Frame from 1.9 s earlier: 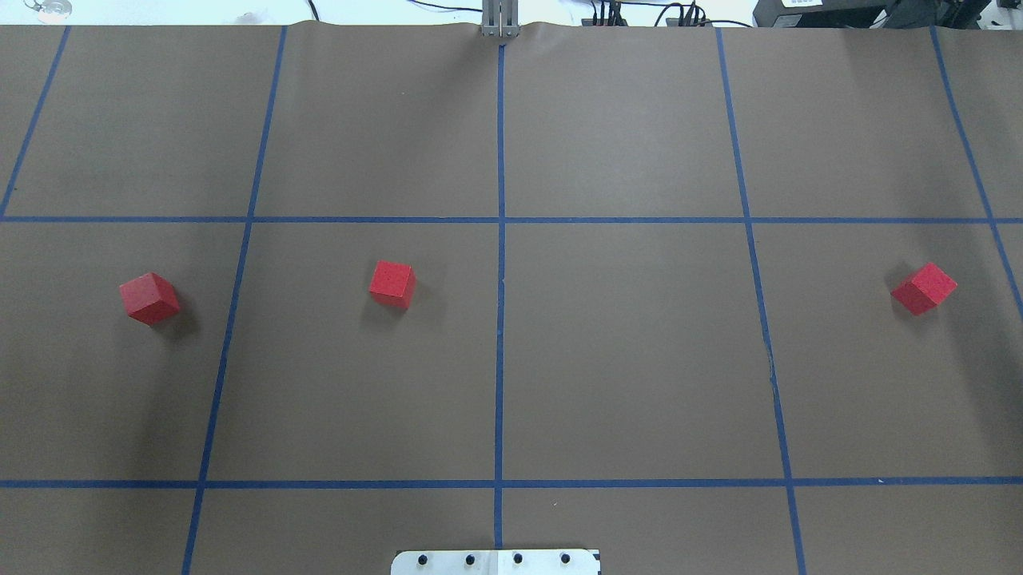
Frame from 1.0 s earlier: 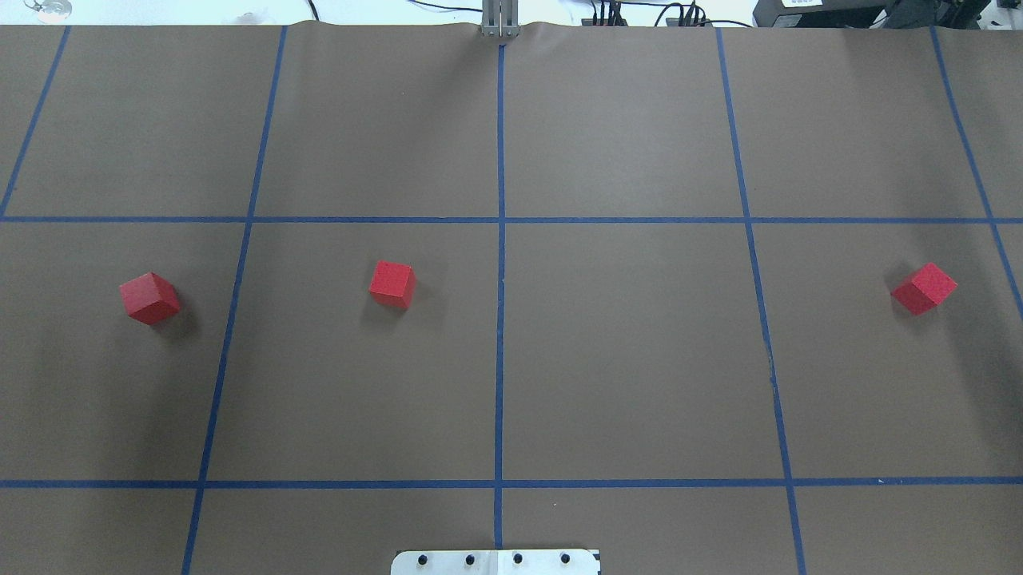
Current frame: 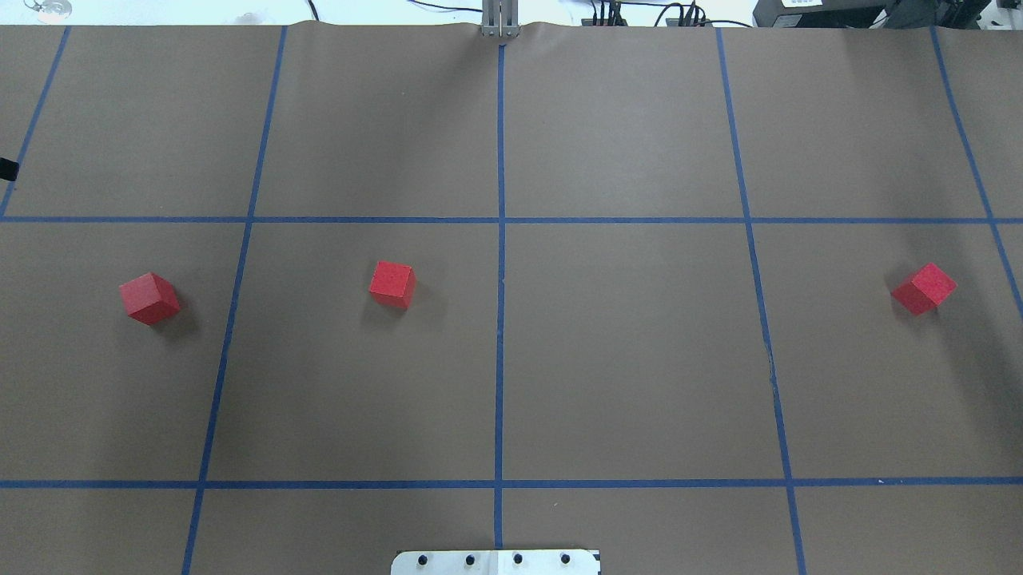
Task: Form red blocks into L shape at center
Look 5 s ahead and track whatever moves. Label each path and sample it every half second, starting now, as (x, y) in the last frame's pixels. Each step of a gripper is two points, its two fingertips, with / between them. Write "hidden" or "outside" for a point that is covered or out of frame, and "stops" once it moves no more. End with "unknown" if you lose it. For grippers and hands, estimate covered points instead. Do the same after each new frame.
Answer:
red block: (392, 284) (392, 284) (392, 284) (392, 284) (392, 284) (392, 284) (392, 284) (392, 284) (408, 257) (472, 226) (494, 218)
robot's left gripper: outside/(13, 173) (169, 199)/(229, 193) (341, 265)/(407, 263) (389, 278)/(450, 277) (363, 259)/(422, 267) (360, 265)/(418, 273) (360, 271)/(418, 278) (377, 285)/(414, 290) (388, 260)/(423, 262) (459, 225)/(493, 224) (476, 219)/(510, 218)

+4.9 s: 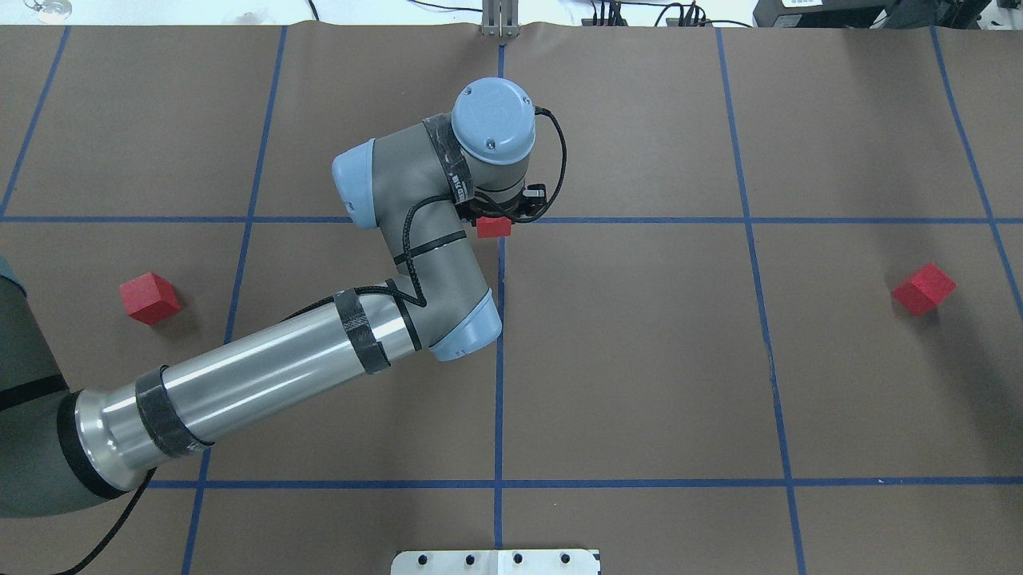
red block: (494, 217) (496, 222) (497, 227) (498, 233) (500, 238) stops
robot's left gripper: (476, 219)/(509, 217) (479, 220)/(512, 219) (481, 229)/(514, 230) (485, 234)/(517, 235) (483, 235)/(518, 236) (480, 234)/(524, 235) (472, 207)/(528, 206) (463, 180)/(522, 176) (432, 173)/(492, 168) stops
robot's right gripper: outside outside outside outside outside outside outside (994, 202)/outside (931, 259)/(976, 241) (909, 284)/(953, 261) (908, 297)/(947, 270)

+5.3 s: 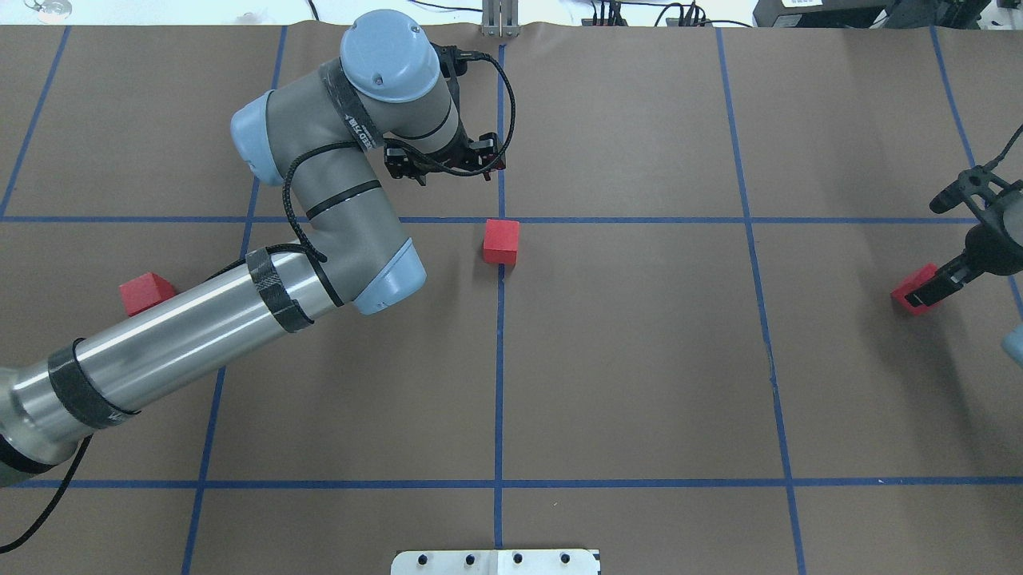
red block: (924, 289) (924, 289) (924, 289) (924, 289) (925, 287) (927, 282) (913, 246) (846, 180) (705, 151) (567, 241) hidden
robot's left gripper: (426, 178)/(485, 174) (423, 179)/(482, 174) (422, 180)/(481, 175) (421, 179)/(479, 175) (420, 179)/(478, 175) (419, 179)/(478, 175) (417, 177)/(475, 173) (393, 162)/(451, 161) (323, 133)/(380, 138) (273, 127)/(328, 131) (237, 132)/(292, 134)
robot's right gripper: (911, 301)/(948, 272) (914, 301)/(942, 278) (923, 304)/(950, 281) (921, 298)/(948, 274) (926, 302)/(952, 280) (927, 302)/(950, 284) (925, 266)/(947, 251) (843, 183)/(868, 179) (689, 152)/(724, 154) (546, 247)/(586, 251) (474, 317)/(515, 321)

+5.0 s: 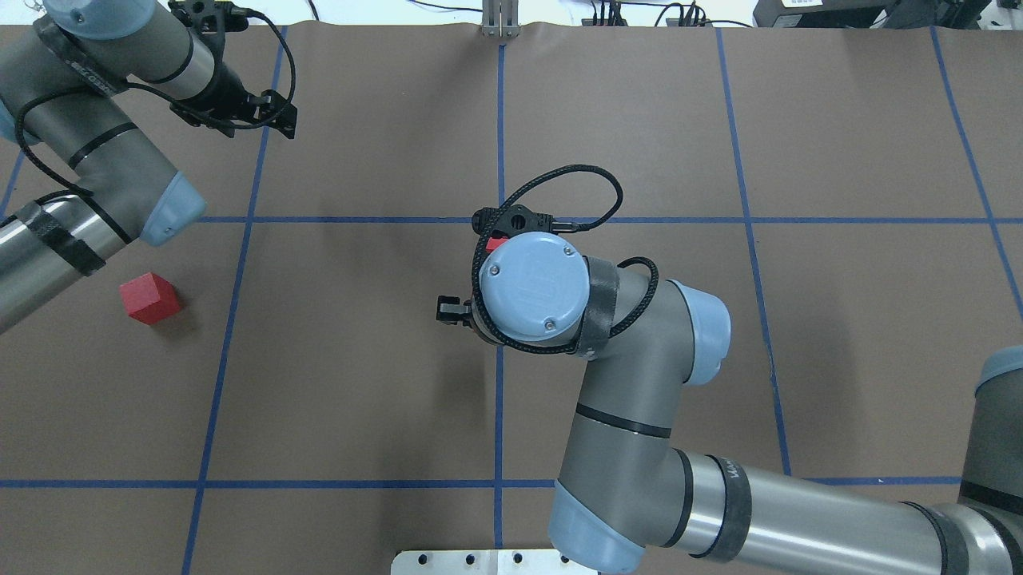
robot's right gripper: (472, 318)/(513, 322) (475, 313)/(513, 316) (474, 293)/(511, 297) (480, 273)/(517, 278) (474, 272)/(509, 275) (478, 270)/(514, 273) (483, 268)/(518, 271) stops

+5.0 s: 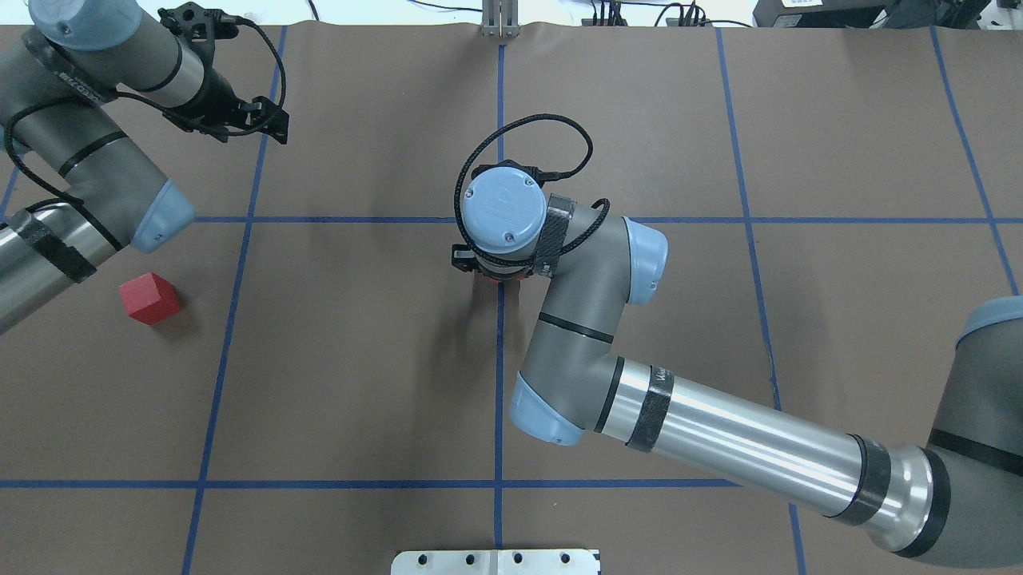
robot's left gripper: (229, 137)/(283, 139) (229, 137)/(283, 139) (229, 138)/(283, 140) (228, 138)/(282, 140) (228, 138)/(282, 140) (228, 138)/(282, 140) (224, 134)/(279, 136) (170, 160)/(226, 162) (77, 222)/(136, 231) (30, 248)/(95, 236) (68, 268)/(128, 242)
robot's right gripper: (488, 268)/(524, 270) (488, 269)/(524, 270) (490, 270)/(525, 271) (489, 270)/(524, 271) (487, 270)/(524, 271) (477, 267)/(532, 269) (474, 246)/(533, 249) (496, 206)/(558, 213) (543, 173)/(605, 180) (587, 159)/(649, 161) (594, 157)/(655, 158)

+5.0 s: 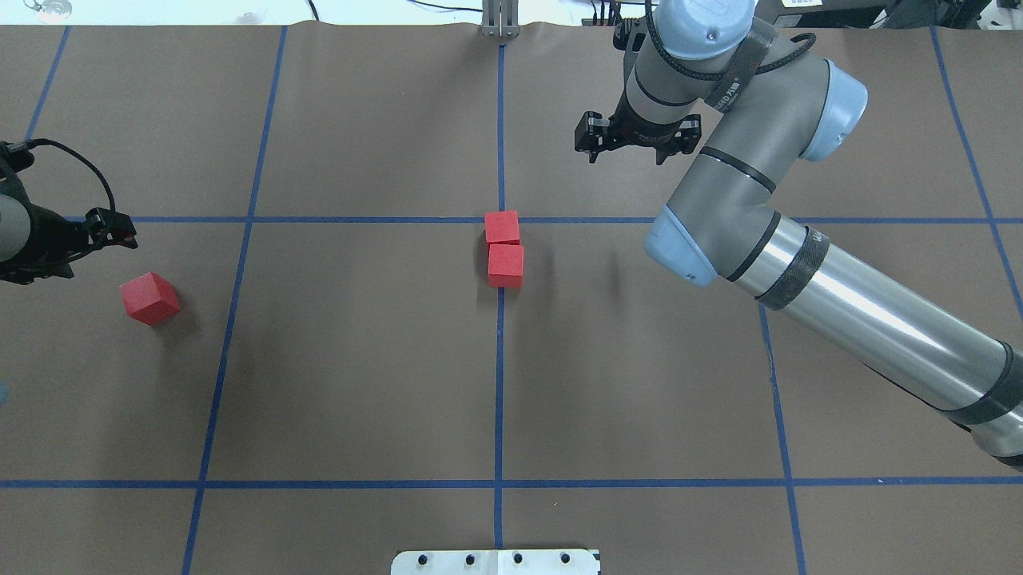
red block: (150, 299) (150, 299) (150, 299) (150, 299) (150, 299) (150, 299) (151, 296) (241, 243) (364, 173) (410, 175) (427, 184)
robot's left gripper: (71, 269)/(131, 243) (99, 286)/(157, 260) (111, 291)/(168, 265) (122, 293)/(179, 268) (120, 296)/(175, 272) (122, 296)/(169, 275) (125, 294)/(159, 279) (208, 243)/(242, 227) (345, 175)/(367, 150) (388, 177)/(399, 148) (417, 209)/(419, 179)

